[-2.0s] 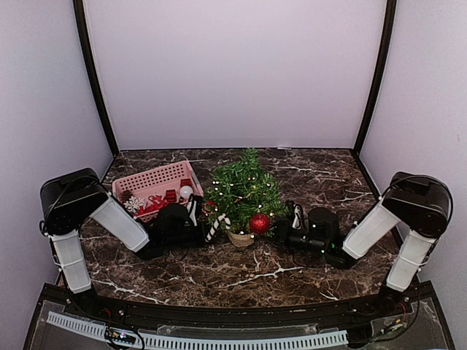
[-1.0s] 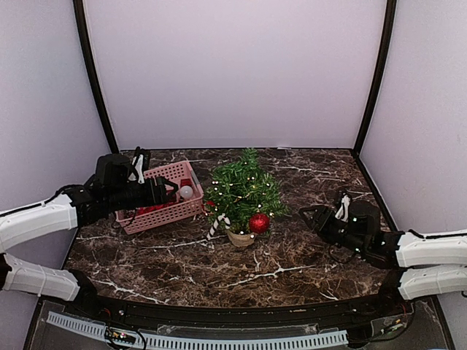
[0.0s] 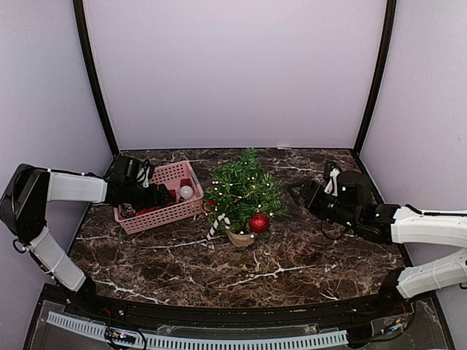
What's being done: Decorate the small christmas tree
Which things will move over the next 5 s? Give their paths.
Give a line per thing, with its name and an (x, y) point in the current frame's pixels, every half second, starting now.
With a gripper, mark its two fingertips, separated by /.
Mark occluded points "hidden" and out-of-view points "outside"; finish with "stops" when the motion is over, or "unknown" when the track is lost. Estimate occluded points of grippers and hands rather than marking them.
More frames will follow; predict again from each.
pink plastic basket: (159, 197) (159, 197) (158, 198) (157, 200) (154, 204) stops
small red gift box ornament: (171, 195) (171, 195) (169, 195) hidden hidden hidden hidden (167, 198) hidden hidden (150, 177)
robot's left gripper: (155, 202)/(173, 198) (149, 201)/(166, 197) (154, 209)/(170, 205) (164, 219)/(179, 215) (159, 203)/(175, 199) (156, 213)/(173, 210) (153, 206)/(168, 204) (153, 194)/(170, 191) (157, 199)/(173, 196) (159, 199)/(172, 197) (149, 192)/(161, 190)
robot's right gripper: (289, 187)/(305, 198) (285, 184)/(303, 194) (280, 193)/(297, 201) (276, 196)/(293, 203) (275, 195)/(291, 203) (281, 188)/(296, 196) (282, 188)/(297, 197) (280, 191)/(295, 200) (275, 196)/(290, 204) (275, 196)/(289, 204) (279, 194)/(294, 202)

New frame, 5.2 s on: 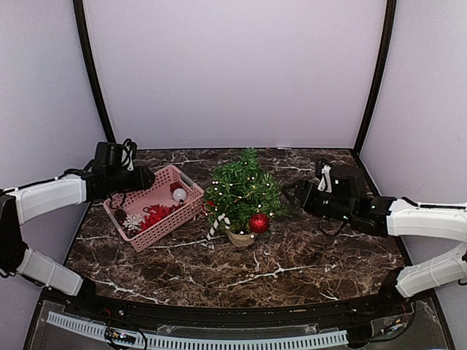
white ball ornament: (180, 195) (180, 195) (180, 195) (180, 195) (180, 195) (181, 195) (181, 195) (182, 195) (183, 195) hidden (162, 172)
small red gift box ornament: (150, 177) (141, 172) (154, 189) (164, 192) hidden hidden hidden hidden hidden hidden (174, 184)
robot's left gripper: (142, 180)/(155, 177) (134, 170)/(146, 167) (146, 194)/(159, 192) (156, 197)/(170, 194) (170, 196)/(183, 191) (174, 191)/(185, 186) (173, 191)/(183, 188) (177, 191)/(188, 189) (179, 192)/(191, 192) (177, 195)/(189, 196) (162, 183)/(175, 183)
robot's right gripper: (283, 189)/(299, 197) (300, 163)/(316, 170) (295, 173)/(313, 180) (290, 173)/(310, 179) (312, 158)/(330, 170) (327, 151)/(343, 168) (324, 164)/(338, 180) (317, 167)/(333, 179) (325, 165)/(341, 177) (331, 169)/(346, 180) (331, 162)/(346, 172)

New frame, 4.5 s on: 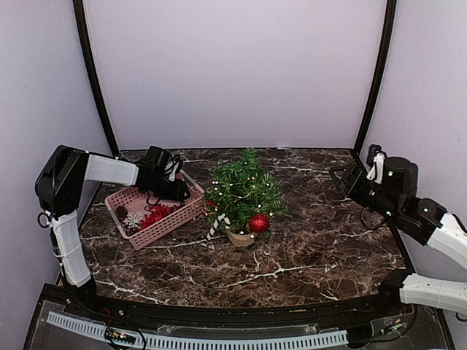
white ball ornament: hidden (162, 172) (161, 173) (174, 187) (187, 200) (192, 202) (194, 203) (210, 195) (247, 168) (255, 151) (255, 146)
robot's left gripper: (177, 195)/(189, 196) (162, 183)/(175, 183) (156, 171)/(166, 170) (175, 188)/(176, 185) (192, 204)/(190, 200) (196, 207)/(193, 203) (197, 207)/(194, 201) (199, 201)/(195, 195) (195, 185)/(198, 190) (228, 187)/(233, 199) (246, 186)/(248, 195)
robot's right gripper: (331, 169)/(346, 180) (331, 162)/(346, 172) (292, 140)/(302, 141) (213, 174)/(226, 156) (182, 216)/(196, 187) (177, 225)/(190, 194) (181, 220)/(191, 198) (195, 207)/(206, 188) (232, 176)/(246, 167) (247, 149)/(257, 146) (237, 151)/(244, 147)

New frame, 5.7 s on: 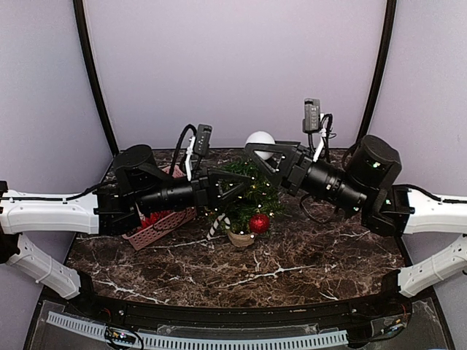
white ball ornament: (260, 146) (274, 156) (284, 166) (280, 153) (274, 138) (270, 128) (269, 122) (268, 121) (266, 122) (264, 125) (262, 128)
robot's left gripper: (250, 181)/(250, 181) (262, 180)/(262, 180) (259, 188)/(260, 189) (263, 176)/(264, 176) (237, 178)/(249, 181) (243, 157)/(250, 161) (253, 159)/(255, 161) (254, 158)/(255, 159) (254, 158)/(255, 159) (257, 161)/(257, 161) (255, 162)/(255, 162)
robot's right gripper: (246, 148)/(253, 145) (260, 161)/(268, 159) (273, 164)/(281, 165) (266, 154)/(275, 156) (262, 136)/(270, 138) (259, 124)/(261, 126) (261, 119)/(258, 119) (259, 120)/(257, 120) (256, 122)/(255, 122) stops

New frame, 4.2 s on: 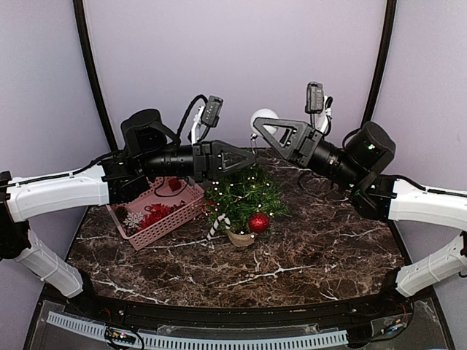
white ball ornament: (265, 122) (263, 126) (261, 130) (261, 135) (264, 138) (263, 135) (260, 132) (257, 135) (259, 134) (262, 131) (265, 127)
robot's right gripper: (255, 122)/(255, 123) (255, 122)/(255, 123) (252, 126)/(257, 129) (250, 133)/(257, 137) (254, 136)/(262, 141) (253, 133)/(260, 138) (251, 130)/(259, 135) (247, 134)/(255, 138) (250, 131)/(258, 136) (250, 131)/(259, 136) (255, 124)/(262, 129)

